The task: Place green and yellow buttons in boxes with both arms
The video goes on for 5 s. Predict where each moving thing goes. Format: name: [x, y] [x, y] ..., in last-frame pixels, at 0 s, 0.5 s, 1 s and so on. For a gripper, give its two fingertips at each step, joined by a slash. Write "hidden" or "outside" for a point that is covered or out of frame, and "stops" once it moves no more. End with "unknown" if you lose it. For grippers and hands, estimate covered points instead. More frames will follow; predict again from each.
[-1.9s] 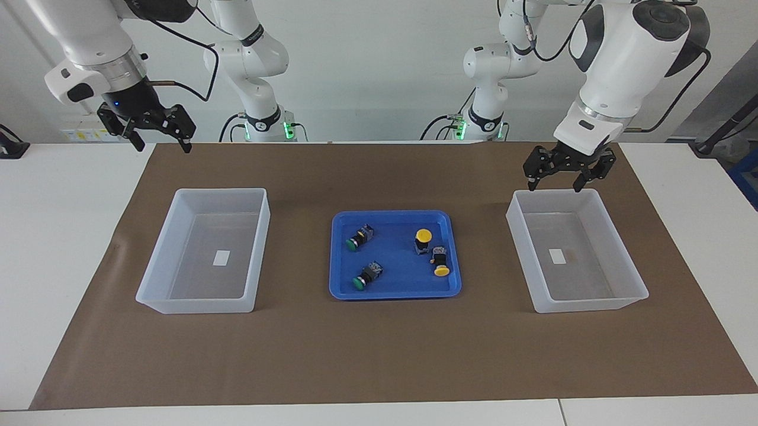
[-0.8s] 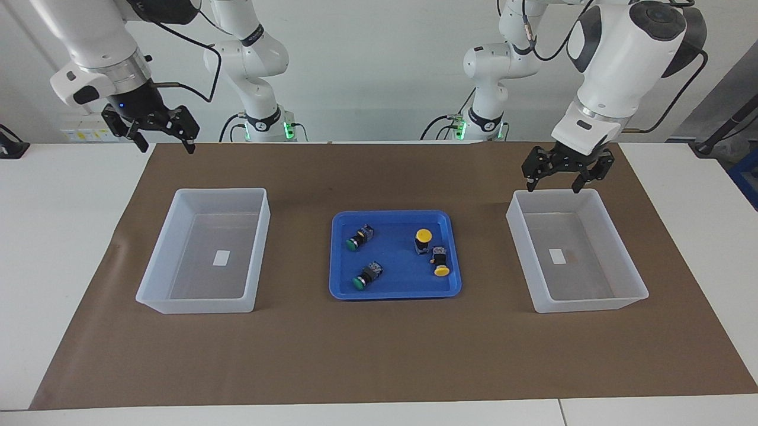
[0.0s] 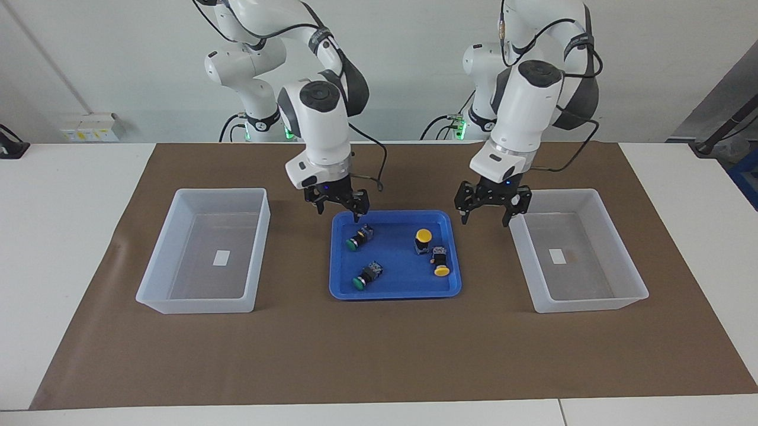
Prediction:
green push button: [360, 238] [360, 238] [360, 238] [356, 236] [323, 222] [225, 240] [202, 267] [206, 274] stops
yellow push button: [423, 241] [423, 241] [423, 241] [423, 241] [423, 241] [425, 241] [460, 241] [537, 249] [577, 257] [572, 269] [565, 275]
robot's left gripper: [468, 221]/[506, 224] [435, 244]/[468, 246] [418, 247]/[451, 249] [411, 241]/[440, 243] [413, 242]/[431, 243] [417, 244]/[430, 244] [444, 240]/[459, 239] [531, 251]/[546, 249] [581, 253]/[597, 253] [567, 269]/[581, 269] [559, 275]/[575, 276]
robot's right gripper: [321, 212]/[354, 219] [344, 229]/[373, 238] [350, 237]/[369, 244] [354, 237]/[363, 241] [291, 217]/[303, 219] [203, 236]/[216, 235] [199, 276]/[211, 275] [195, 274]/[216, 272] [232, 252]/[268, 255] [312, 252]/[345, 259] [349, 264]/[379, 273]

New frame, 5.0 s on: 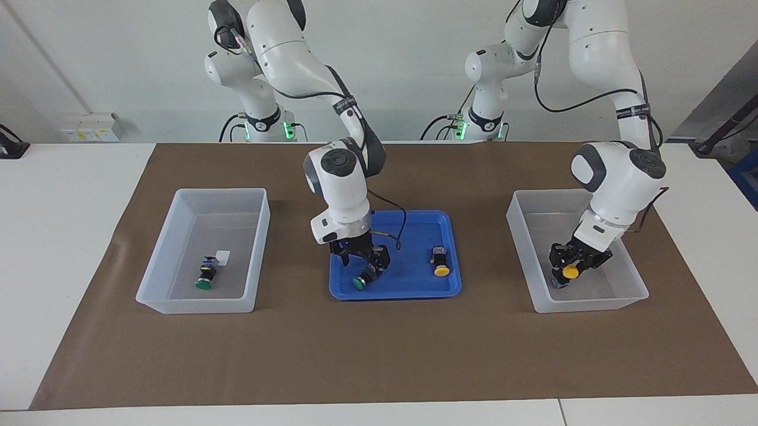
green push button: [368, 276] [368, 276] [355, 268] [311, 251] [236, 243] [221, 243] [231, 248] stops
yellow push button: [439, 262] [439, 262] [439, 262] [439, 262] [439, 262] [438, 262] [435, 264] [439, 267] [484, 272] [584, 270] [590, 272]
robot's left gripper: [559, 275]/[576, 276] [563, 265]/[598, 267] [490, 259]/[525, 259] [444, 268]/[473, 268] [431, 268]/[456, 270] [428, 269]/[448, 270] [431, 272]/[441, 272] [445, 277]/[456, 277] [530, 277]/[542, 276] [602, 269]/[614, 270] [588, 280]/[600, 281]
robot's right gripper: [348, 265]/[378, 274] [357, 269]/[378, 275] [361, 267]/[374, 271] [299, 235]/[315, 237] [215, 235]/[231, 233] [213, 238]/[227, 236] [225, 243]/[239, 243] [207, 243]/[241, 243] [179, 211]/[219, 211] [157, 153]/[200, 153] [155, 152]/[198, 152]

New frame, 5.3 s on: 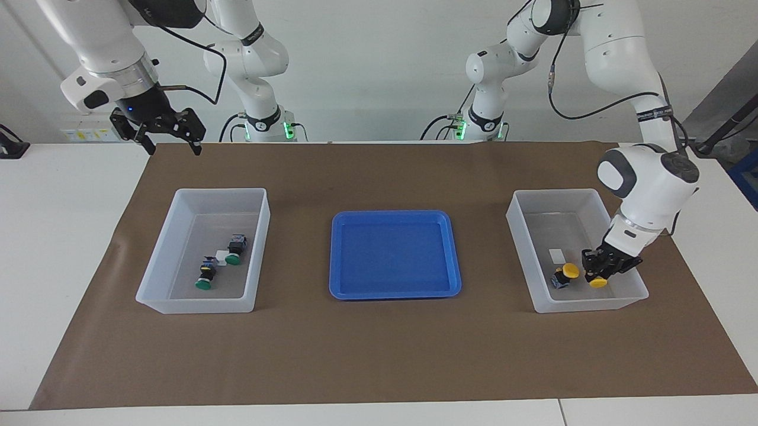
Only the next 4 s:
robot's left gripper: [576, 278]/[590, 279] [582, 273]/[616, 274] [573, 254]/[610, 258] [524, 223]/[565, 228] [532, 190]/[575, 193] [540, 196]/[581, 197] [537, 196]/[578, 198] [535, 198]/[576, 200] [531, 202]/[572, 204]

